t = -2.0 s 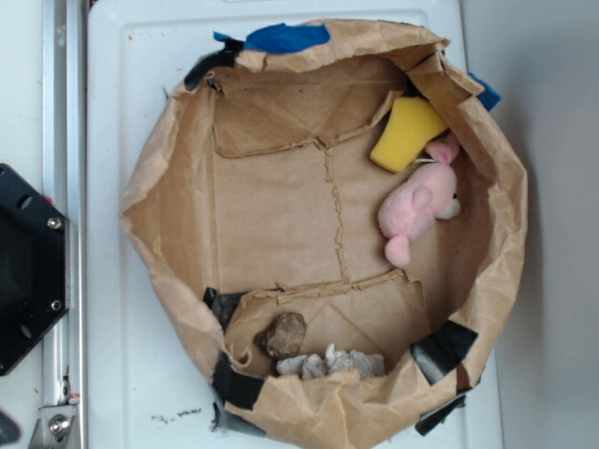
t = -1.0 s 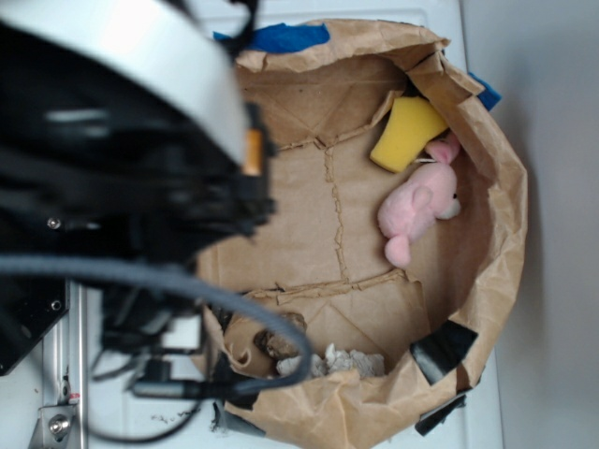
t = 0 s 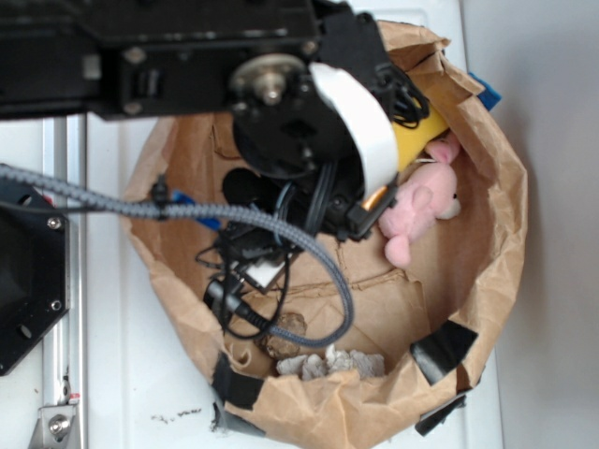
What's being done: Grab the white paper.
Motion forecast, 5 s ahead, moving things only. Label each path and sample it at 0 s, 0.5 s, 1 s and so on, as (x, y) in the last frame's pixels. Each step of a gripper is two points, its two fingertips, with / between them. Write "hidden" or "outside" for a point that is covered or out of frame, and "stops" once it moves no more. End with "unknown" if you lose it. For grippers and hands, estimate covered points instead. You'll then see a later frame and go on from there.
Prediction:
crumpled white paper: (331, 370) (331, 370) (331, 370) (331, 370) (331, 370) (331, 370) (331, 370) (331, 370) (329, 371) (323, 373) (316, 375)
robot's right gripper: (356, 179)/(287, 262) (357, 179)/(289, 262) (340, 221)/(272, 284) (375, 259)/(302, 316) (440, 266)/(365, 311) (402, 264)/(322, 301) (386, 292)/(301, 322) (398, 336)/(311, 358) (378, 376)/(288, 389) (369, 408)/(283, 415) (338, 417)/(270, 427)

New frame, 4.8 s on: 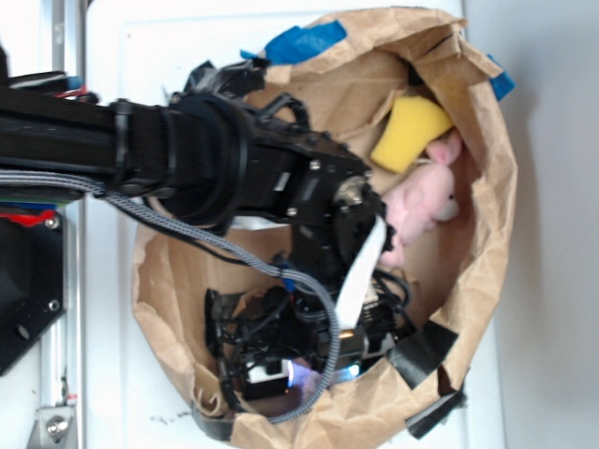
crumpled white paper: (315, 374) (316, 375) (318, 376) (322, 376) (322, 376) (322, 376) (322, 376) (323, 378) (322, 380) (317, 380) (327, 380)
robot's right gripper: (346, 419)/(268, 428) (324, 421)/(272, 430) (304, 390)/(277, 397) (335, 274)/(315, 287) (348, 258)/(327, 272) (367, 294)/(313, 319) (367, 342)/(281, 363) (378, 382)/(289, 399) (381, 403)/(294, 414) (368, 419)/(284, 413) (352, 414)/(299, 412)

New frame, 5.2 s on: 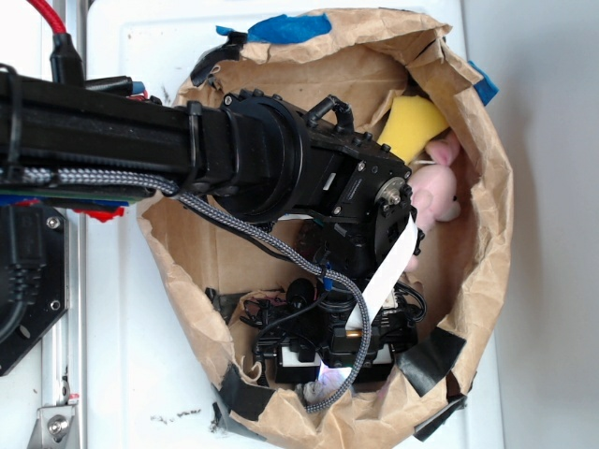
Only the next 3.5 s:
crumpled white paper: (330, 380) (332, 378) (328, 367) (334, 319) (330, 268) (337, 249) (351, 220) (359, 217)
pink plush bunny: (422, 203) (422, 203) (422, 203) (411, 185) (395, 169) stops
robot's right gripper: (347, 413)/(302, 412) (342, 412)/(307, 411) (353, 374)/(320, 377) (355, 307)/(324, 317) (330, 261)/(311, 277) (299, 227)/(289, 251) (298, 194)/(295, 222) (307, 193)/(305, 224)

